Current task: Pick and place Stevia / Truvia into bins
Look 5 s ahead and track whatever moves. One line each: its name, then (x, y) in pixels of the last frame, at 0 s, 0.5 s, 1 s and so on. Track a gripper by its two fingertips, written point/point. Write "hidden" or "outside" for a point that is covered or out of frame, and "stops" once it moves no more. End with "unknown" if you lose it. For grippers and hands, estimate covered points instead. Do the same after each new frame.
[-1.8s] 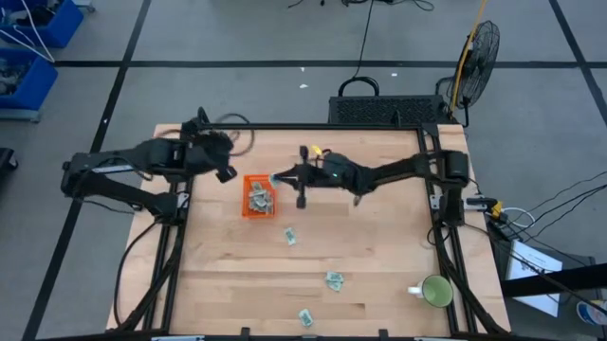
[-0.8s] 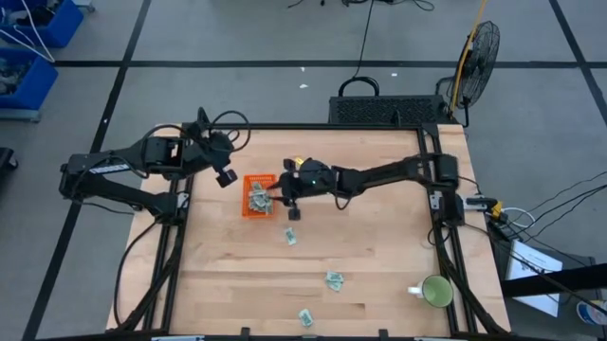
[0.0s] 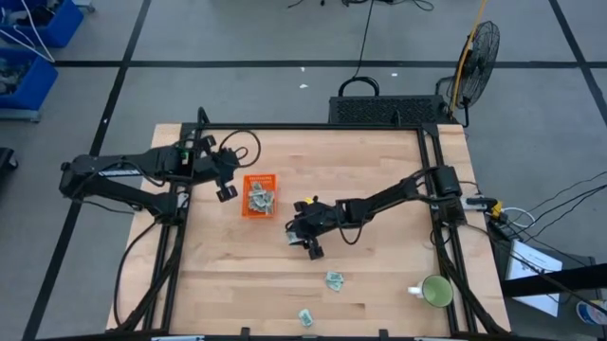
light green sweetener packet: (290, 236) (288, 234) (280, 222) (268, 195) (263, 191) (264, 196) stops
robot's left gripper: (233, 161)/(235, 167) (242, 160)/(244, 165) (242, 160)/(244, 165) (242, 158)/(244, 164) (243, 156)/(245, 161) (243, 155)/(245, 161) (242, 156)/(245, 162) (242, 156)/(245, 162) (244, 160)/(246, 165) (246, 165)/(248, 170) (246, 165)/(248, 170)
robot's right gripper: (288, 244)/(285, 233) (289, 238)/(288, 229) (279, 223)/(279, 222) (270, 184)/(270, 183) (261, 195)/(261, 193) (261, 197)/(261, 192) (269, 215)/(268, 209) (329, 258)/(328, 249) (331, 286)/(330, 273) (336, 285)/(336, 273) (336, 269)/(337, 261)

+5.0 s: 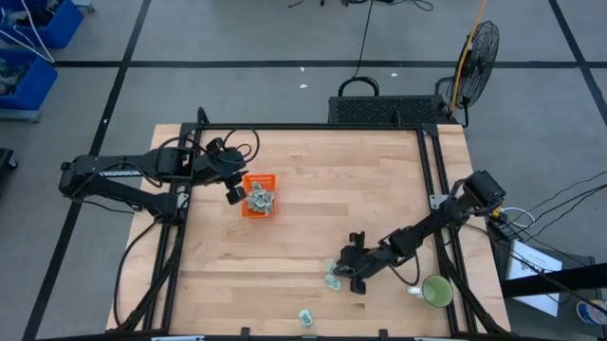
light green sweetener packet: (333, 269) (313, 217) (270, 187) (263, 192) (265, 194) (266, 195) (266, 195) (266, 195) (266, 195) (266, 195) hidden
light green sweetener packet: (333, 282) (333, 282) (333, 282) (333, 282) (333, 282) hidden (333, 282) (325, 272) (301, 226) (269, 197) (261, 199)
robot's left gripper: (246, 165)/(248, 170) (247, 164)/(249, 170) (246, 160)/(248, 166) (246, 161)/(248, 166) (246, 161)/(248, 167) (241, 171)/(243, 176) (255, 184)/(256, 189) (258, 187)/(260, 193) (259, 186)/(260, 192) (253, 153)/(257, 158) (251, 154)/(254, 159)
robot's right gripper: (336, 269)/(337, 261) (313, 219)/(313, 217) (273, 187)/(273, 186) (261, 192)/(261, 188) (266, 208)/(265, 201) (314, 284)/(311, 273) (332, 289)/(332, 279) (334, 276)/(334, 273) (301, 228)/(301, 227) (269, 195)/(269, 194) (262, 202)/(263, 198)

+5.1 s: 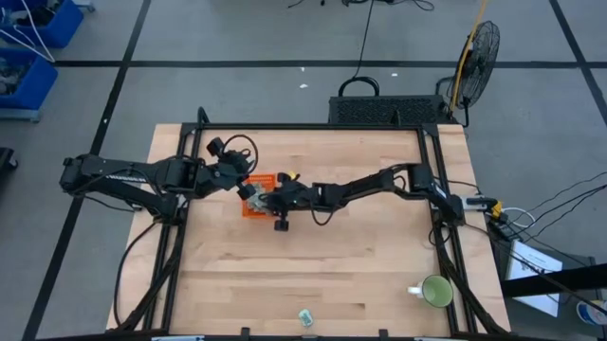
light green sweetener packet: (305, 317) (305, 317) (305, 317) (305, 317) (303, 312) (292, 282) (272, 224) (259, 193) stops
robot's left gripper: (250, 155)/(254, 160) (257, 175)/(259, 181) (258, 193)/(259, 199) (265, 192)/(266, 198) (265, 193)/(266, 199) (264, 196)/(265, 201) (264, 193)/(265, 199) (244, 159)/(247, 164) (242, 161)/(245, 166) (204, 164)/(206, 169) (218, 181)/(218, 187)
robot's right gripper: (262, 205)/(262, 199) (267, 239)/(266, 231) (306, 306)/(300, 297) (310, 326)/(300, 314) (309, 315)/(302, 304) (294, 298)/(293, 297) (267, 220)/(267, 219) (262, 195)/(262, 194) (262, 197)/(262, 190) (321, 186)/(320, 178) (364, 199)/(363, 192)

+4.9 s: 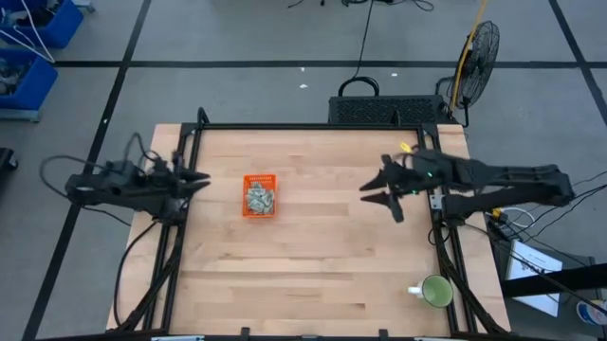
robot's left gripper: (210, 176)/(210, 182) (228, 187)/(228, 193) (231, 187)/(231, 193) (239, 195)/(239, 200) stops
robot's right gripper: (361, 197)/(360, 189) (376, 215)/(373, 208) (385, 215)/(382, 207) (378, 207)/(377, 200) stops

